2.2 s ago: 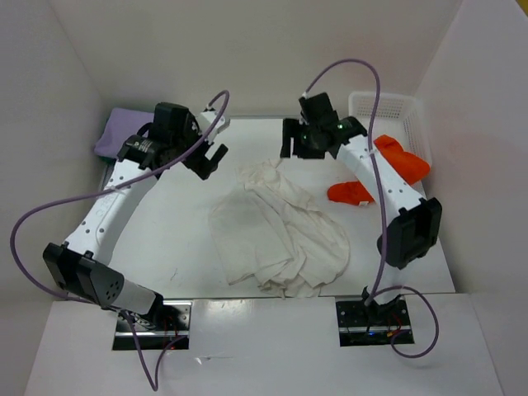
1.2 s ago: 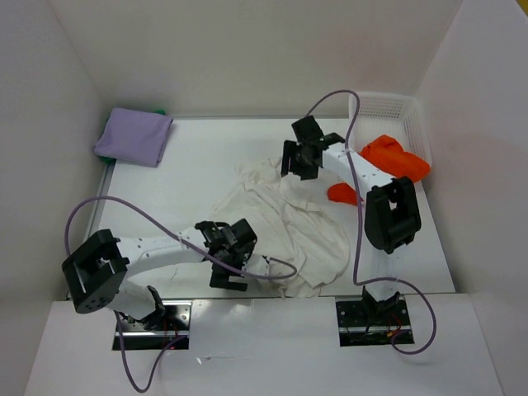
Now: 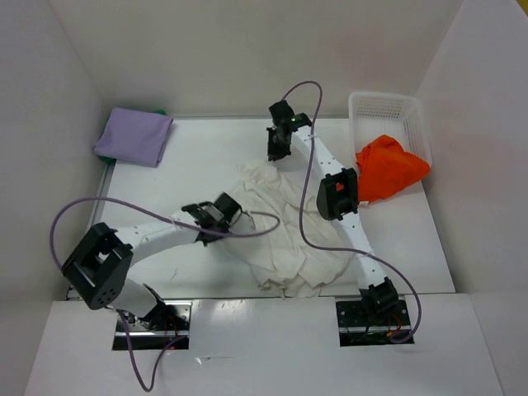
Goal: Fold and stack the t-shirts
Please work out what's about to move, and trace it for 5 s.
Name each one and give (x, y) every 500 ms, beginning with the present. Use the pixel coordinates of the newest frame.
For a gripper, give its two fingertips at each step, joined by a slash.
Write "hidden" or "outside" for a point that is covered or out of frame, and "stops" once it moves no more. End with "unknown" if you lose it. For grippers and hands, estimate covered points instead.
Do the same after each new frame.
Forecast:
white t-shirt: (282, 230) (271, 126) (248, 173) (245, 188) (245, 189) (246, 178) (242, 180) (238, 184) (242, 154) (257, 83) (262, 92)
robot's left gripper: (206, 231)/(206, 231) (139, 123)/(139, 123) (161, 198)/(162, 201) (162, 235)/(165, 258) (140, 224)/(147, 241) (151, 217)/(151, 217) (107, 98)/(107, 98) (108, 138)/(108, 138) (122, 119)/(122, 119) (122, 23)/(122, 23) (154, 53)/(154, 53)
robot's right gripper: (271, 160)/(271, 160) (359, 49)/(359, 49) (317, 195)/(317, 195) (303, 226)/(303, 226) (305, 225)/(305, 225) (307, 199)/(307, 199) (349, 68)/(349, 68) (344, 149)/(344, 149) (316, 107)/(316, 107) (363, 23)/(363, 23) (350, 50)/(350, 50)

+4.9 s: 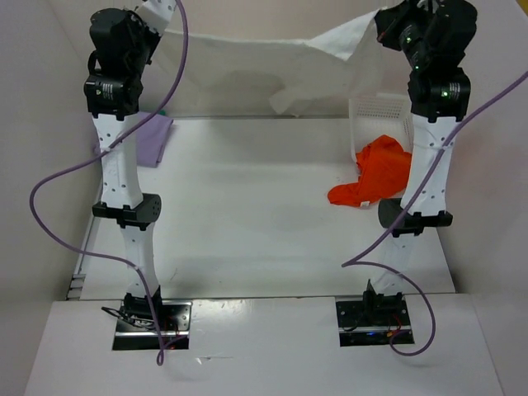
white t-shirt: (264, 71) (255, 146) (253, 179) (251, 201) (249, 203) (248, 200) (247, 197) (247, 196) (247, 196) (247, 196) (242, 199)
robot's left gripper: (140, 28)/(140, 28) (162, 144)/(162, 144) (153, 234)/(153, 234) (130, 241)/(130, 241) (139, 236)/(139, 236) (144, 230)/(144, 230) (140, 230)/(140, 230) (129, 206)/(143, 218) (120, 223)/(138, 233) (133, 237)/(143, 242) (134, 239)/(134, 239)
robot's right gripper: (375, 14)/(375, 14) (329, 166)/(329, 166) (325, 237)/(325, 237) (328, 253)/(328, 253) (316, 222)/(316, 222) (315, 199)/(315, 199) (312, 192)/(312, 192) (311, 188)/(317, 188) (322, 190)/(337, 193) (328, 228)/(346, 239) (334, 242)/(334, 242)

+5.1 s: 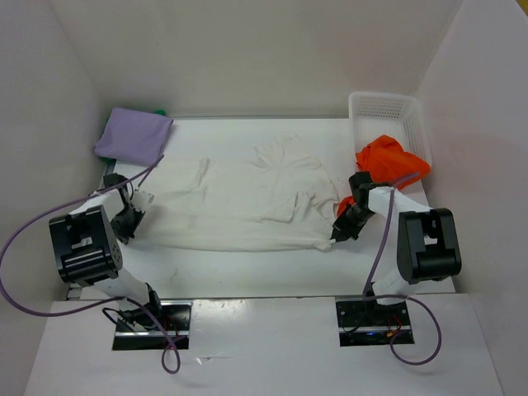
white t-shirt: (240, 200) (230, 209) stops
robot's left gripper: (125, 242)/(125, 242) (98, 251)/(115, 258) (148, 167)/(162, 182) (269, 206)/(270, 226) (279, 219)/(279, 230) (274, 216)/(274, 216) (246, 192)/(251, 201) (169, 184)/(184, 195) (121, 232)/(143, 243) (124, 237)/(141, 252) (129, 245)/(129, 245)
robot's right gripper: (332, 242)/(332, 242) (329, 242)/(345, 253) (319, 231)/(319, 231) (312, 247)/(312, 247) (311, 246)/(311, 246) (312, 246)/(312, 246) (316, 244)/(316, 244) (322, 242)/(332, 249) (323, 250)/(336, 260) (324, 259)/(324, 259) (327, 247)/(327, 247)

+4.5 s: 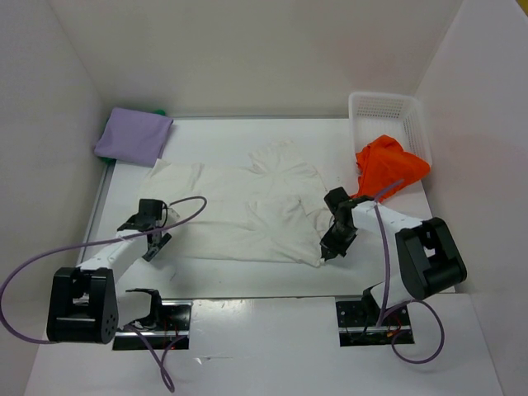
white t-shirt: (230, 209) (230, 209) (225, 224) (224, 227) (224, 227) (224, 227) (224, 227) (224, 227) (224, 229) (223, 235) (223, 240)
robot's left gripper: (124, 237)/(141, 252) (129, 245)/(129, 245) (121, 259)/(121, 259) (103, 253)/(117, 277) (98, 182)/(119, 192) (128, 177)/(148, 181) (134, 179)/(154, 182) (146, 176)/(152, 177) (143, 186)/(143, 186) (133, 187)/(133, 187) (127, 203)/(127, 203)
robot's right gripper: (324, 259)/(324, 259) (327, 247)/(327, 247) (326, 261)/(326, 261) (319, 264)/(331, 267) (270, 159)/(287, 160) (287, 153)/(302, 156) (284, 154)/(284, 154) (282, 156)/(282, 156) (286, 172)/(286, 172) (301, 211)/(301, 211) (302, 223)/(302, 223)

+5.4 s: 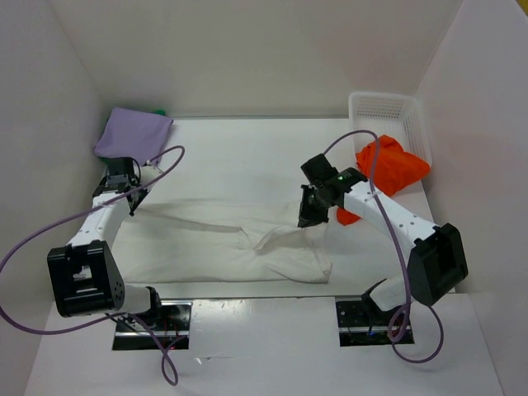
robot's left gripper: (124, 206)/(124, 206) (126, 227)/(126, 227) (120, 224)/(126, 229) (216, 181)/(222, 199) (263, 249)/(261, 261) (260, 255)/(258, 265) (259, 258)/(259, 261) (256, 256)/(256, 256) (248, 257)/(248, 257) (244, 250)/(239, 272) (168, 193)/(185, 211)
robot's right gripper: (300, 226)/(300, 226) (298, 250)/(305, 252) (277, 237)/(292, 238) (300, 241)/(315, 245) (305, 241)/(316, 245) (305, 241)/(316, 246) (297, 247)/(314, 254) (290, 253)/(300, 257) (293, 259)/(293, 259) (294, 247)/(304, 252) (314, 255)/(327, 265)

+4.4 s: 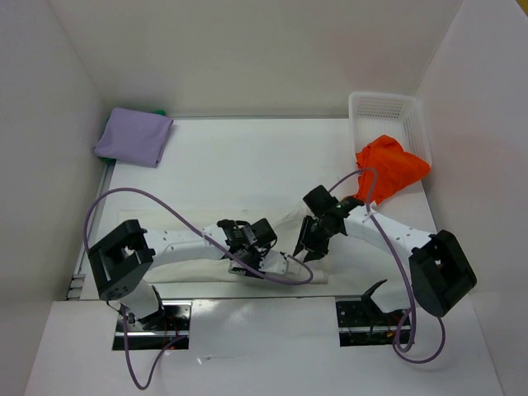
white t-shirt: (222, 244) (222, 244) (222, 244) (214, 241) (210, 223) (216, 210) (223, 203) stops
robot's left gripper: (245, 253)/(242, 270) (199, 195)/(211, 217) (103, 212)/(128, 218) (93, 213)/(117, 218) (82, 221)/(107, 226) (105, 215)/(128, 225) (113, 222)/(136, 232) (114, 222)/(138, 231) (116, 223)/(140, 233) (117, 224)/(141, 234) (136, 223)/(158, 234)
robot's right gripper: (294, 255)/(303, 260) (310, 253)/(323, 261) (314, 268)/(329, 279) (317, 279)/(317, 279) (306, 212)/(306, 212) (299, 143)/(318, 147) (273, 178)/(301, 178) (192, 278)/(212, 269) (186, 285)/(206, 277) (198, 275)/(218, 274) (195, 274)/(215, 275)

